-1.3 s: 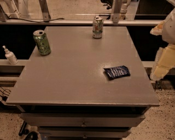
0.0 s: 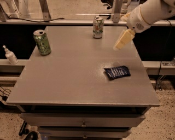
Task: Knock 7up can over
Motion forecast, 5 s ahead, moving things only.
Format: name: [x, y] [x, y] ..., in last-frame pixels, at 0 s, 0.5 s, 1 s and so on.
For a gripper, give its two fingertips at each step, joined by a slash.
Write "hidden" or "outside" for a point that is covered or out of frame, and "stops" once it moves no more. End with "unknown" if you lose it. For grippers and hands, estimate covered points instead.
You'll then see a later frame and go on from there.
silver and green 7up can: [98, 27] [98, 27] [98, 27] [98, 27] [98, 27] [98, 27] [98, 27] [99, 28] [99, 31] [100, 36] [100, 40]
robot gripper with yellow fingers: [115, 49]/[121, 19] [108, 44]/[117, 18] [101, 39]/[113, 17] [99, 35]/[111, 18] [95, 33]/[107, 19] [92, 33]/[102, 21] [94, 30]/[98, 24] [96, 30]/[99, 24] [98, 33]/[100, 27] [100, 39]/[100, 32] [102, 45]/[100, 36]

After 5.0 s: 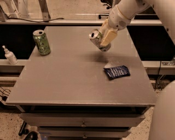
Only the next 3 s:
silver and green 7up can: [100, 40] [102, 49] [102, 57] [100, 59] [98, 60] stops
robot gripper with yellow fingers: [102, 45]/[100, 36] [106, 54]/[101, 44] [106, 61]/[101, 51] [105, 65]/[97, 50] [109, 73]/[91, 43] [110, 71]/[93, 41] [114, 66]/[98, 36]

